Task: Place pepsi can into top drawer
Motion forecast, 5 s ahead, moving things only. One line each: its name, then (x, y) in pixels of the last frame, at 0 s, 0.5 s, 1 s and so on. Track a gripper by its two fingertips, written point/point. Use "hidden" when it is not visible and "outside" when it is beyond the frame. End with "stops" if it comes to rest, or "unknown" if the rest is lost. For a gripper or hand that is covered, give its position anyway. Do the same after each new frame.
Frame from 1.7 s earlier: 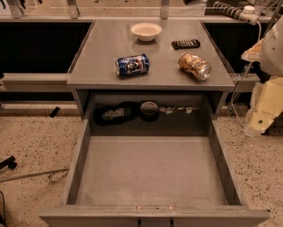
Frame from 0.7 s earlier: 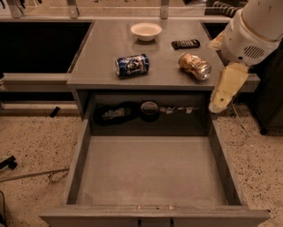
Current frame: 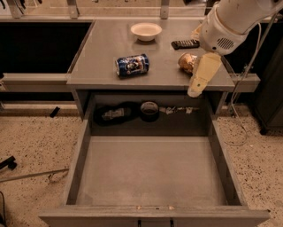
blue pepsi can: (132, 65) (132, 65) (132, 65) (132, 65) (132, 65) (132, 65) (132, 65) (132, 65) (131, 65) (135, 62) (139, 67)
robot gripper: (192, 95)/(192, 35) (173, 88)/(170, 32) (160, 84)/(156, 33) (150, 82)/(146, 35) (140, 80)/(136, 38) (139, 80)/(136, 40) (138, 80)/(135, 43) (136, 78)/(134, 48) (134, 73)/(134, 54) (139, 71)/(138, 50) (144, 78)/(143, 53)

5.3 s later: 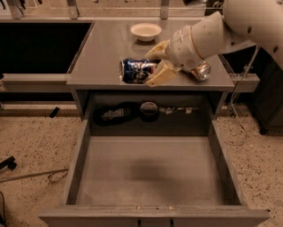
blue pepsi can: (141, 71) (151, 95) (149, 109) (140, 118) (132, 128) (136, 138) (140, 149) (143, 149) (143, 151) (142, 152) (141, 153)
robot gripper: (147, 84)/(146, 56) (155, 108)/(156, 82) (153, 122)/(154, 96) (145, 131)/(146, 106) (137, 140)/(137, 116) (139, 149)/(141, 127) (141, 159)/(145, 137) (145, 159)/(149, 138) (145, 161)/(149, 140) (144, 162)/(148, 141) (143, 163)/(147, 142)

